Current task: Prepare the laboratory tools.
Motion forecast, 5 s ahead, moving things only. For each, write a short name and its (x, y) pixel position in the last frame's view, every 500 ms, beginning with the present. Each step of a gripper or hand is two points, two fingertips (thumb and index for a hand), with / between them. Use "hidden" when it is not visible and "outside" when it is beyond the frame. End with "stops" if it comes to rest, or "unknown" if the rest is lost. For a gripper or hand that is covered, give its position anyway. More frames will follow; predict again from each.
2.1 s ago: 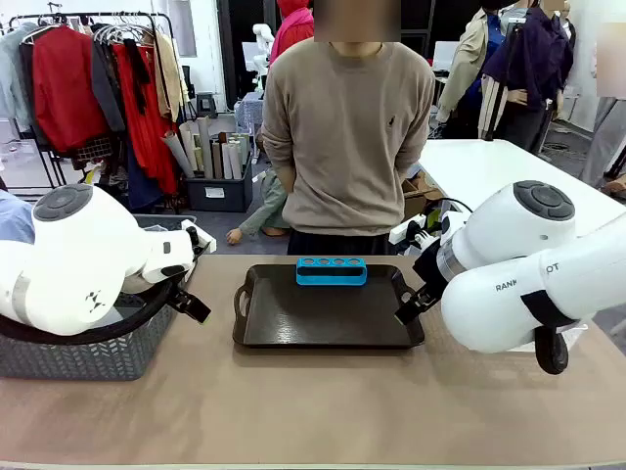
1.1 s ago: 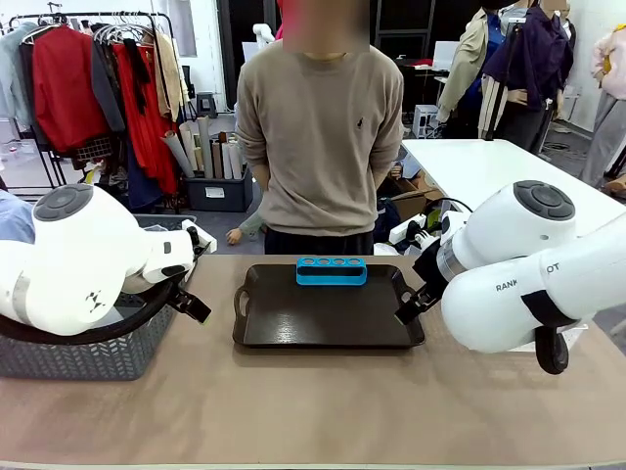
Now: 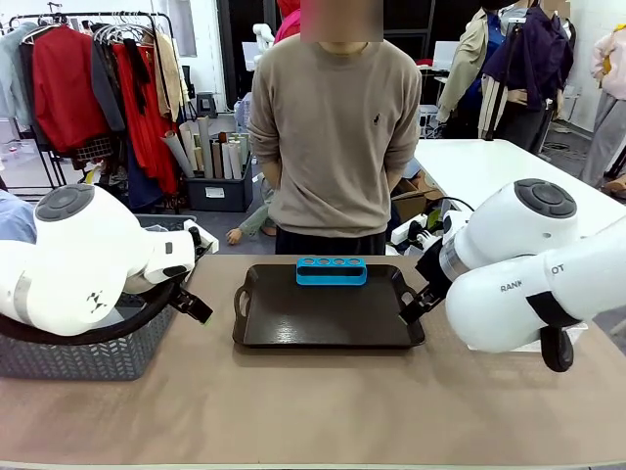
robot's left gripper: (207, 321)/(176, 301) (224, 315)/(197, 290) (221, 311)/(194, 285) (222, 313)/(196, 287) (236, 322)/(211, 296) (218, 283)/(204, 260) (198, 223)/(190, 203) (188, 213)/(181, 193) (184, 208)/(178, 187) (166, 153)/(154, 132) (168, 153)/(154, 133)
robot's right gripper: (436, 296)/(406, 320) (459, 290)/(429, 320) (459, 297)/(428, 329) (460, 297)/(429, 328) (442, 296)/(412, 326) (416, 262)/(388, 284) (434, 197)/(411, 206) (450, 184)/(428, 191) (442, 177)/(420, 184) (437, 136)/(418, 137) (456, 112)/(440, 116)

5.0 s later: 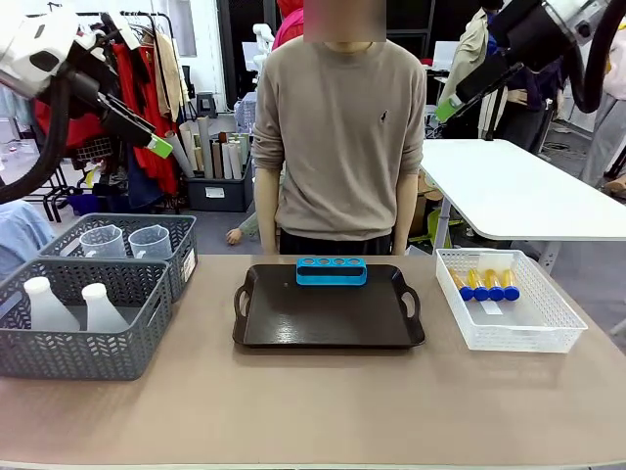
blue-capped tube of yellow liquid: (509, 285) (509, 285) (509, 285) (501, 277) (462, 235) (423, 193) (382, 119) (342, 45) (326, 11) (333, 33) (347, 150)
hand on the right: (390, 272)/(394, 283) (428, 274)/(436, 284) (466, 276)/(479, 286) (489, 268)/(506, 277) (457, 220)/(471, 228) (424, 171)/(436, 178) (388, 101)/(392, 104) (352, 30)/(347, 30) (337, 0)/(330, 0) (341, 14)/(333, 4) (352, 132)/(348, 123)
robot's left gripper: (168, 153)/(154, 133) (170, 149)/(156, 130) (170, 149)/(155, 130) (170, 149)/(155, 130) (170, 149)/(155, 130) (142, 172)/(123, 151) (119, 197)/(94, 181) (122, 196)/(97, 180) (106, 216)/(75, 202) (95, 235)/(58, 226) (102, 247)/(66, 240)

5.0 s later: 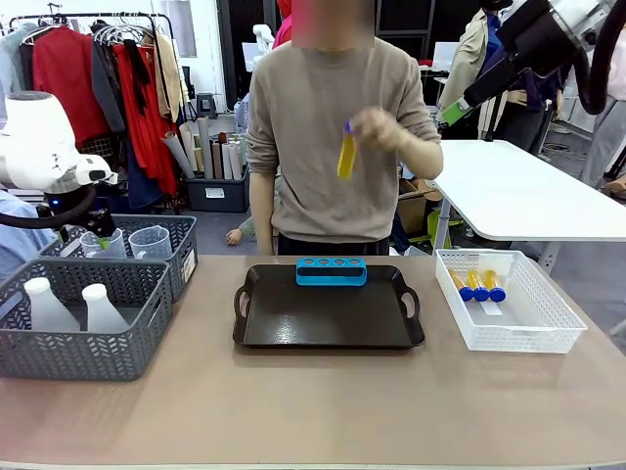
blue-capped tube of yellow liquid: (347, 150) (353, 241) (354, 260) stops
blue-capped tube of yellow liquid: (493, 285) (493, 285) (493, 285) (493, 285) (493, 285) (493, 285) (495, 277) (497, 267) (500, 258) (425, 160) (353, 60)
clear plastic measuring cup: (104, 250) (104, 250) (104, 250) (104, 250) (101, 225) (97, 201) (105, 160) (116, 115) (127, 70) (157, 82) (220, 109)
hand on the left: (274, 274)/(268, 286) (273, 274)/(267, 286) (270, 274)/(264, 286) (259, 272)/(253, 284) (265, 272)/(259, 284) (270, 271)/(264, 283) (273, 270)/(268, 282) (277, 269)/(271, 281) (280, 268)/(274, 280) (276, 269)/(270, 281) (275, 271)/(269, 283)
hand on the right: (352, 132)/(348, 123) (359, 229)/(356, 224) (353, 241)/(357, 249) (380, 214)/(387, 219) (427, 242)/(439, 248) (474, 269)/(490, 276) (485, 267)/(504, 274) (488, 258)/(508, 264) (491, 249)/(512, 254) (423, 149)/(434, 141) (356, 45)/(357, 36)
robot's left gripper: (102, 247)/(66, 240) (106, 255)/(70, 250) (106, 261)/(71, 257) (97, 262)/(79, 260) (89, 259)/(84, 258) (81, 221)/(75, 220) (87, 152)/(83, 150) (100, 95)/(97, 93) (94, 68)/(91, 65) (100, 76)/(98, 74) (196, 106)/(195, 103)

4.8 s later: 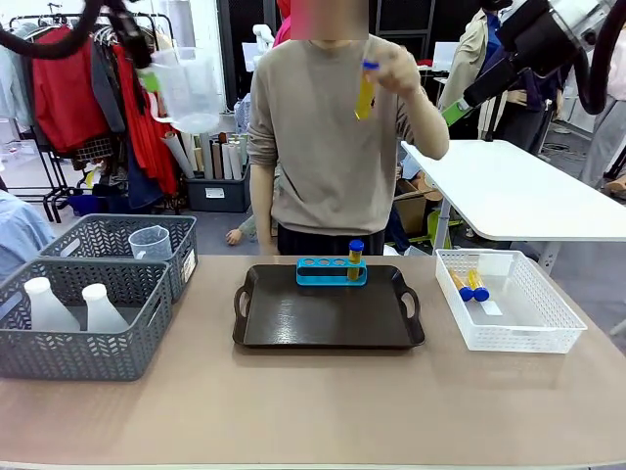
blue-capped tube of yellow liquid: (366, 90) (333, 14) hidden hidden hidden (347, 46) (338, 156) (339, 228) (339, 259) stops
clear plastic measuring cup: (186, 90) (270, 137) (328, 215) (331, 227) (334, 239) (336, 246) (331, 235) (315, 227) (310, 225) (319, 231) (338, 250)
hand on the left: (275, 270)/(269, 282) (275, 272)/(269, 284) (277, 272)/(271, 284) (277, 272)/(271, 284) (277, 272)/(271, 284) (277, 272)/(271, 284) (277, 272)/(271, 284) (275, 272)/(269, 284) (267, 270)/(262, 282) (258, 269)/(253, 280) (260, 268)/(254, 280)
hand on the right: (366, 75)/(372, 61) (342, 0)/(335, 0) outside outside outside (355, 27)/(349, 22) (341, 138)/(336, 135) (340, 210)/(338, 213) (348, 220)/(359, 228) (372, 218)/(389, 224) (408, 240)/(425, 245)
robot's left gripper: (157, 90)/(155, 87) (241, 137)/(240, 134) (300, 212)/(300, 208) (308, 225)/(308, 221) (305, 229)/(305, 225) (310, 245)/(310, 241) (304, 233)/(303, 229) (288, 223)/(287, 219) (282, 226)/(281, 222) (288, 228)/(287, 225) (322, 245)/(321, 242)

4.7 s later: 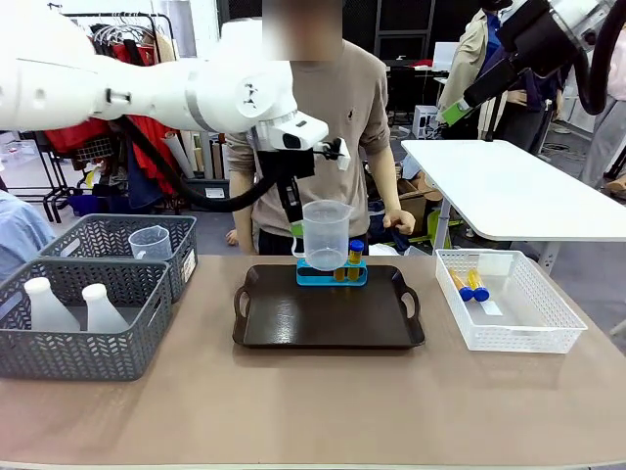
blue-capped tube of yellow liquid: (477, 285) (477, 285) (477, 285) (475, 283) (480, 274) (479, 256) (456, 192) (414, 128) (355, 66) (333, 6) hidden
clear plastic measuring cup: (326, 235) (347, 260) (368, 286) (371, 289) stops
hand on the left: (255, 268)/(249, 280) (262, 268)/(257, 280) (270, 268)/(264, 280) (275, 268)/(269, 280) (277, 268)/(271, 280) stops
hand on the right: (385, 224)/(400, 229) (424, 251)/(441, 256) (462, 278)/(483, 283) (468, 282)/(489, 290) (476, 273)/(494, 280) (476, 248)/(494, 253) (456, 182)/(474, 183) (416, 119)/(430, 111) (357, 60)/(361, 42) (344, 0)/(337, 0) outside
robot's left gripper: (300, 234)/(299, 231) (337, 260)/(337, 256) (349, 286)/(349, 282) (348, 287)/(347, 283) (348, 290)/(346, 276) (349, 280)/(346, 258) (348, 280)/(346, 258) (341, 267)/(337, 246) (289, 223)/(274, 200) (184, 205)/(153, 184) (151, 207)/(115, 188)

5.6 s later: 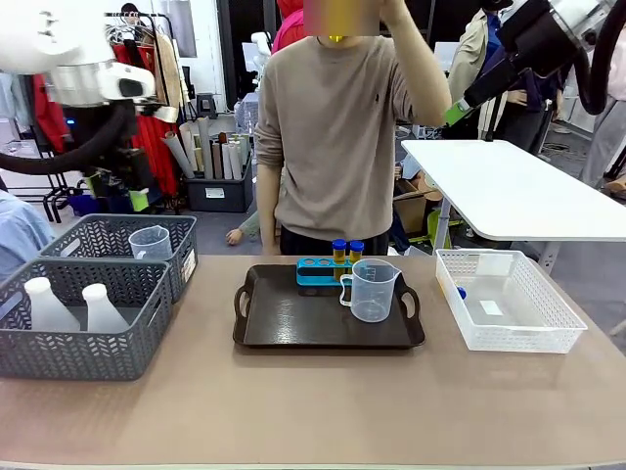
blue-capped tube of yellow liquid: (337, 13) (334, 146) (327, 224) (324, 258) stops
blue-capped tube of yellow liquid: (455, 285) (455, 285) (455, 285) (455, 285) (455, 285) (455, 285) (455, 285) (457, 283) (434, 230) (377, 142) (336, 88)
hand on the left: (279, 269)/(273, 281) (275, 271)/(269, 283) (273, 271)/(268, 283) (266, 270)/(261, 282) (259, 269)/(253, 281) (263, 269)/(257, 281) (272, 268)/(266, 280) stops
hand on the right: (346, 0)/(339, 0) (336, 133)/(332, 122) (330, 210)/(323, 209) (335, 224)/(344, 228) (367, 217)/(385, 223) (414, 245)/(431, 253) (463, 289)/(481, 299) (458, 284)/(472, 293) (431, 219)/(446, 228) (376, 126)/(384, 121) (336, 75)/(337, 57)
robot's left gripper: (142, 208)/(105, 194) (78, 235)/(34, 232) (58, 267)/(12, 268) (58, 275)/(13, 274) (60, 286)/(15, 286) (53, 294)/(7, 295) (47, 301)/(19, 301) (36, 303)/(31, 303) (38, 303)/(33, 303) (51, 299)/(24, 299) (71, 289)/(31, 288)

